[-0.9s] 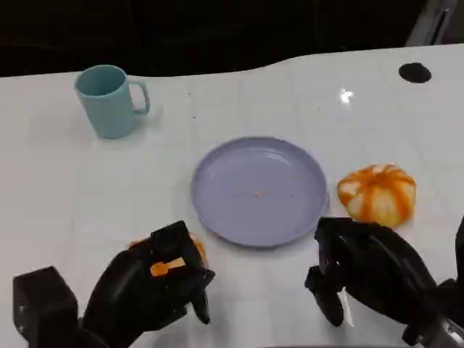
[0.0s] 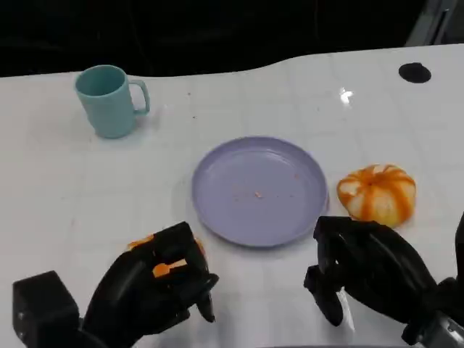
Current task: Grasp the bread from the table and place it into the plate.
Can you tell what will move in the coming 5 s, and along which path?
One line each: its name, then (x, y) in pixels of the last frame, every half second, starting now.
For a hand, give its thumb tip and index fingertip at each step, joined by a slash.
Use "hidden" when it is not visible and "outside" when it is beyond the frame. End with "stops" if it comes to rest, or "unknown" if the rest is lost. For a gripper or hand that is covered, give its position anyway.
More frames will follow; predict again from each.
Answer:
orange striped bread roll: (167, 264) (167, 264) (167, 267) (168, 264) (167, 260) (162, 249) (157, 237) (169, 222) (204, 199) (239, 177) (238, 192)
left robot hand: (212, 320)/(214, 279) (206, 308)/(220, 234) (181, 320)/(199, 225) (175, 312)/(191, 229) (171, 303)/(183, 231) (170, 286)/(175, 222) (170, 269)/(168, 213) (182, 250)/(179, 199) (214, 226)/(217, 176) (245, 203)/(254, 154) (240, 215)/(261, 160)

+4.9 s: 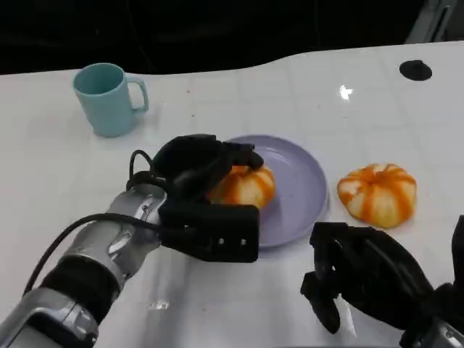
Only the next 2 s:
left robot hand: (241, 215)/(261, 163) (236, 214)/(262, 146) (241, 210)/(258, 149) (243, 268)/(250, 214) (244, 325)/(242, 278)

